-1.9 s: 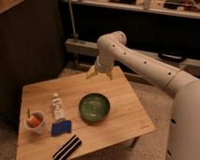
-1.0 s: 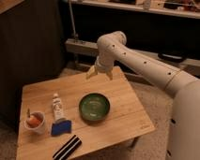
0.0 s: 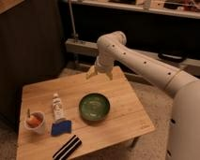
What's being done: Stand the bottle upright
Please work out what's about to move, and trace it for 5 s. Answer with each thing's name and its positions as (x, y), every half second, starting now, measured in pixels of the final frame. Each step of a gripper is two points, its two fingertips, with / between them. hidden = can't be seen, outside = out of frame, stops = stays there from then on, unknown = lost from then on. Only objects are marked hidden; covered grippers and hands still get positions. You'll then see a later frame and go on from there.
robot's right gripper: (109, 79)/(88, 79) (104, 76)/(83, 78) (85, 73)/(64, 78) (72, 75)/(52, 83) (71, 78)/(52, 86) (67, 81)/(47, 88) (66, 83)/(45, 89) (64, 84)/(44, 91) (64, 86)/(45, 94) (65, 87)/(46, 95) (65, 91)/(47, 99)

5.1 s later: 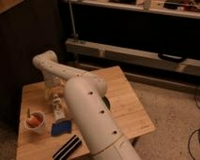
white plastic bottle: (58, 109) (58, 109) (58, 109) (58, 109) (58, 109) (58, 109) (58, 109) (58, 108) (58, 108) (59, 108) (61, 106)
robot's right gripper: (65, 91)/(47, 100) (66, 93)/(48, 101) (66, 94)/(48, 102) (66, 95)/(48, 103) (66, 94)/(48, 102) (65, 94)/(47, 102) (61, 97)/(49, 103) (60, 97)/(47, 103) (59, 96)/(47, 103) (59, 96)/(49, 102) (55, 98)/(54, 99)

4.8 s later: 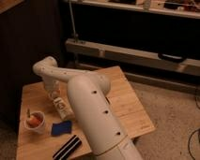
white plastic bottle: (62, 107) (61, 105) (61, 102) (61, 100) (62, 97) (62, 97) (62, 97) (64, 97) (65, 98) (65, 99) (66, 100)
robot's right gripper: (57, 98)/(53, 100) (55, 97)/(54, 97) (53, 89)/(52, 89) (56, 86)/(55, 86) (57, 83)/(56, 83) (58, 85)/(57, 86) (59, 86)/(58, 87) (60, 86)/(59, 87) (61, 87)/(60, 88) (62, 90)/(61, 90) (63, 90)/(62, 91)

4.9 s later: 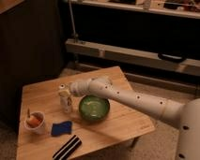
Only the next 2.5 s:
robot's right gripper: (63, 90)/(62, 91) (65, 87)/(59, 95) (69, 83)/(57, 99) (69, 83)/(58, 98) (69, 83)/(59, 97) (72, 81)/(63, 97)

